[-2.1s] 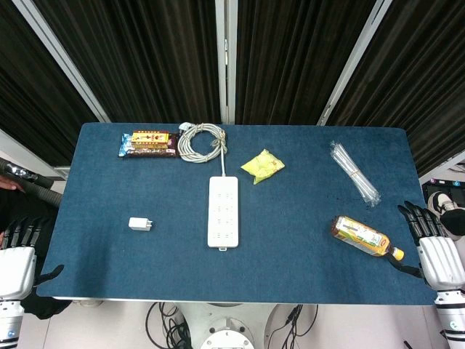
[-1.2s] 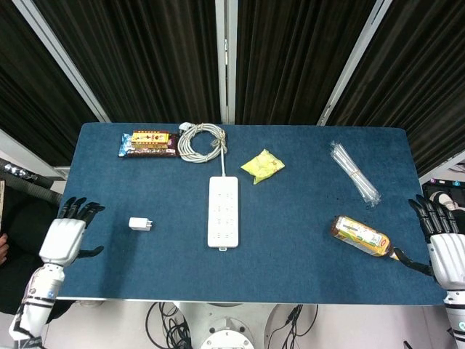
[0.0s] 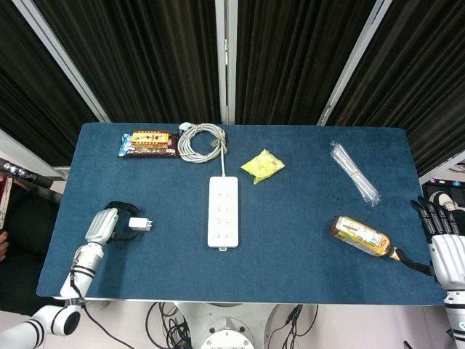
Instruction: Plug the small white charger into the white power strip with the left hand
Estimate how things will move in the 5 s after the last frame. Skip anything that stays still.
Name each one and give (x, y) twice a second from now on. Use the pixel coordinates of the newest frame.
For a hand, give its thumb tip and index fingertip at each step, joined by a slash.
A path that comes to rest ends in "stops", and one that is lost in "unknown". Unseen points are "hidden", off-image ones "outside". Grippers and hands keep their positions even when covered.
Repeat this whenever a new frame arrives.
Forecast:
small white charger: (140, 224) (150, 222) (164, 219) (169, 217) (171, 217) (170, 220) (168, 220) (169, 220) (176, 212) (192, 203) (210, 203)
left robot hand: (138, 232)/(138, 214) (149, 229)/(147, 214) (161, 227)/(163, 210) (164, 225)/(172, 206) (165, 226)/(176, 206) (164, 229)/(174, 207) (163, 229)/(169, 209) (166, 230)/(170, 211) (173, 222)/(177, 204) (189, 212)/(195, 194) (208, 211)/(214, 192)
right robot hand: (396, 249)/(411, 201) (396, 250)/(412, 202) (399, 252)/(416, 204) (402, 254)/(419, 206) (403, 254)/(420, 206) (403, 254)/(420, 206) (402, 254)/(420, 207) (400, 254)/(418, 207) (398, 253)/(416, 206) (401, 254)/(418, 206) (405, 255)/(423, 207)
human hand on the left: (7, 233)/(8, 244) (9, 233)/(9, 245) (11, 234)/(11, 245) (13, 236)/(13, 246) (15, 237)/(15, 245) (18, 236)/(19, 244) (18, 231)/(18, 239) (18, 232)/(19, 240) (17, 236)/(17, 243) stops

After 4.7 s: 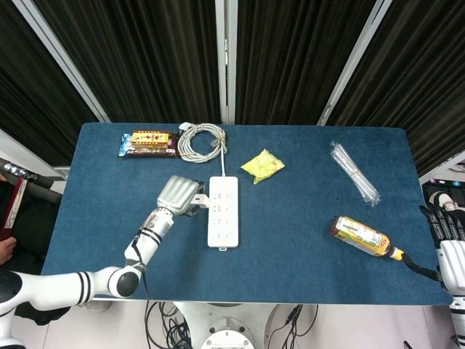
small white charger: (200, 201) (217, 205) (215, 204) (215, 205) (214, 205) (214, 207) (215, 208) (217, 209) (217, 209) hidden hidden
left robot hand: (197, 209)/(203, 190) (215, 212)/(221, 193) (214, 211)/(219, 193) (213, 212)/(218, 193) (212, 212)/(217, 194) (212, 212)/(218, 195) (213, 214)/(220, 195) (214, 215)/(224, 191) (220, 210)/(227, 190) (229, 202)/(228, 197) (232, 199)/(230, 196)
right robot hand: (403, 254)/(420, 207) (407, 255)/(425, 208) (408, 255)/(426, 208) (408, 255)/(426, 208) (408, 255)/(426, 208) (409, 256)/(428, 209) (411, 257)/(431, 210) (412, 258)/(433, 210) (413, 258)/(434, 210) (416, 255)/(437, 207) (417, 254)/(437, 206)
human hand on the left: (15, 238)/(15, 244) (15, 236)/(16, 243) (15, 236)/(15, 243) (15, 237)/(15, 243) (15, 236)/(16, 244) (10, 258)/(11, 275) (16, 254)/(17, 268) (27, 234)/(31, 242) (31, 232)/(36, 241) stops
human hand on the right: outside outside outside outside (3, 214)/(5, 204) (14, 224)/(22, 223) (12, 234)/(22, 234) (5, 236)/(13, 233) stops

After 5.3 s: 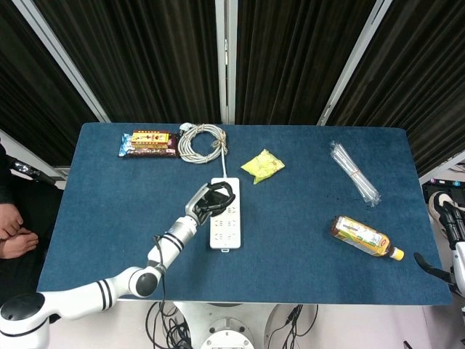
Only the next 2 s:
robot's left hand: (221, 195) (225, 196) (230, 198) (229, 199) (226, 185)

